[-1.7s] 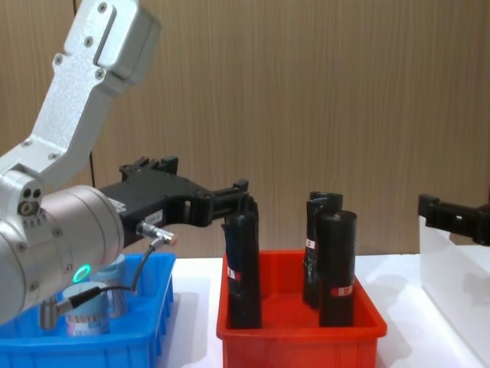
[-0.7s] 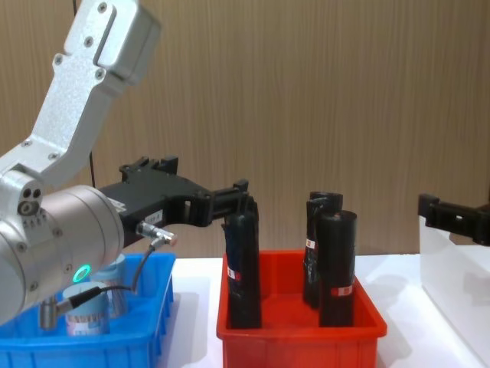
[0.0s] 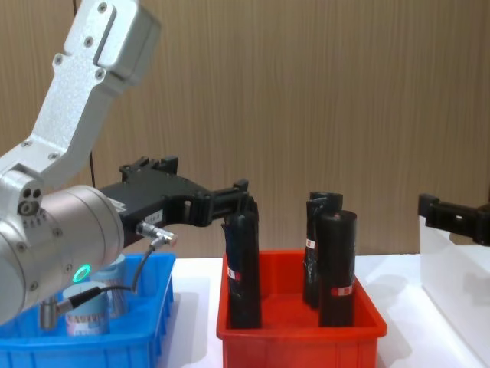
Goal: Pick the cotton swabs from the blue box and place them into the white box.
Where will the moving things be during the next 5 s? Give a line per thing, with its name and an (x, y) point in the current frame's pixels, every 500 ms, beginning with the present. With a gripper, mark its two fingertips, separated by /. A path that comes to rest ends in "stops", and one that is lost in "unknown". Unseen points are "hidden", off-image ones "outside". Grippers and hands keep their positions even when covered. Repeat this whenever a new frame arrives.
left gripper: (243, 192)/(172, 166) (235, 195)/(164, 171) (200, 206)/(130, 188) (141, 224)/(68, 213) (99, 240)/(25, 232) (89, 254)/(18, 247) (107, 271)/(42, 264) (118, 288)/(57, 280) (119, 295)/(58, 285) (119, 301)/(60, 291) (117, 307)/(68, 298)

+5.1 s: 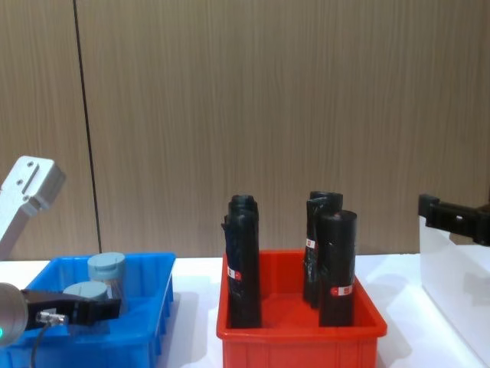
cotton swab jar with light blue lid: (87, 313) (94, 295) (107, 263) (135, 214) (180, 183) (235, 166) (289, 141) (325, 123) (337, 115) (340, 114) (341, 113)
left gripper: (116, 308)/(72, 301) (120, 289)/(76, 281) (132, 254)/(87, 246) (161, 202)/(115, 195) (204, 168)/(158, 163) (258, 147)/(214, 146) (312, 119)/(272, 121) (347, 99)/(310, 103) (359, 91)/(322, 95) (362, 89)/(325, 93) (363, 88)/(327, 92)
right gripper: (423, 205)/(488, 192) (423, 205)/(488, 192) (423, 205)/(488, 192) (423, 205)/(488, 192) (423, 205)/(488, 192) (423, 205)/(488, 192) (423, 205)/(488, 192) (422, 204)/(488, 191) (414, 200)/(483, 186) (390, 194)/(456, 174) (376, 187)/(437, 169)

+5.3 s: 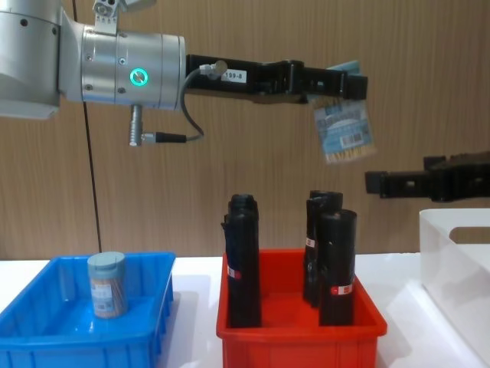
cotton swab jar with light blue lid: (341, 113) (341, 113) (341, 113) (341, 113) (341, 113) (341, 113) (341, 112) (343, 110) (344, 115) (361, 129) (412, 132)
right gripper: (370, 182)/(428, 166) (354, 169)/(410, 155) (340, 163)/(396, 151) (332, 161)/(383, 149) (328, 160)/(373, 149) (324, 158)/(362, 149) (323, 157)/(359, 148) (324, 155)/(360, 147) (326, 160)/(362, 151) (345, 172)/(380, 165) (390, 171)/(430, 168)

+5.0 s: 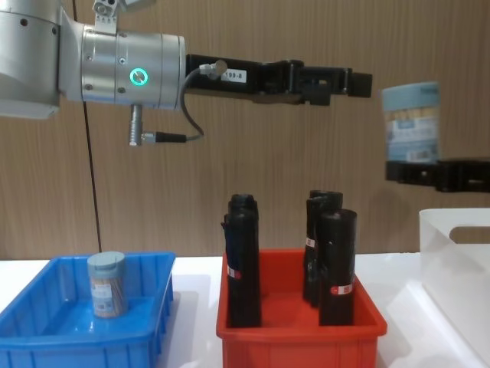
cotton swab jar with light blue lid: (412, 132) (470, 157) hidden hidden hidden hidden hidden hidden hidden hidden hidden
left gripper: (368, 85)/(325, 94) (368, 85)/(325, 94) (368, 85)/(325, 94) (368, 85)/(325, 94) (368, 85)/(325, 94) (368, 85)/(325, 94) (368, 85)/(325, 94) (368, 85)/(325, 94) (368, 85)/(325, 94) (354, 113)/(308, 115) (337, 147)/(287, 141)
right gripper: (390, 171)/(430, 168) (448, 192)/(488, 188) outside outside outside outside outside outside outside outside (463, 212)/(488, 203)

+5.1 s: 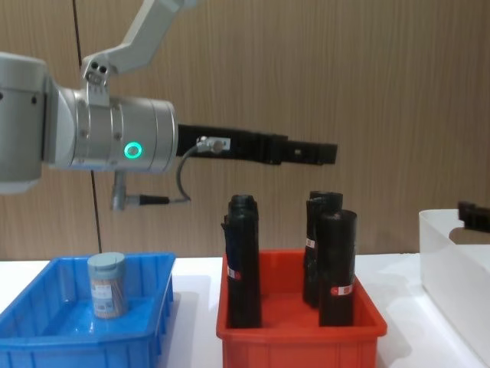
left gripper: (333, 154)/(283, 146) (310, 176)/(256, 159) (287, 189)/(228, 167) (263, 194)/(198, 169) (248, 192)/(179, 167) (243, 192)/(172, 166) stops
right gripper: (463, 212)/(488, 203) (430, 207)/(488, 194) (423, 205)/(488, 192) (423, 205)/(488, 192) (423, 205)/(488, 192) (420, 205)/(488, 192) (410, 205)/(477, 192) (382, 203)/(440, 189) (370, 203)/(424, 190) (358, 210)/(410, 196) (340, 215)/(391, 200)

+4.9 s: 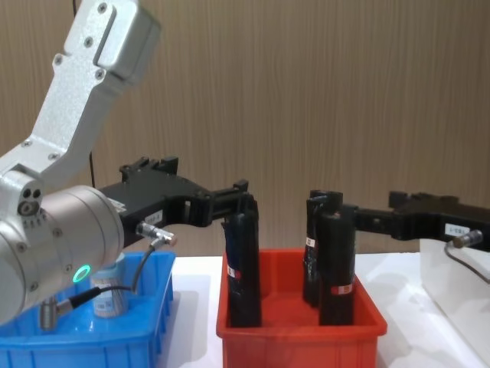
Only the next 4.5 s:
black garbage bag roll: (336, 272) (336, 272) (336, 272) (336, 272) (336, 272) (336, 272) (336, 272) (339, 260) (347, 228) (355, 196)
right gripper: (342, 215)/(394, 200) (333, 215)/(380, 202) (324, 216)/(367, 203) (319, 217)/(361, 205) (320, 219)/(365, 209) (320, 223)/(361, 215) (320, 228)/(355, 220) (324, 218)/(355, 211) (333, 185)/(364, 179) (342, 152)/(373, 147)

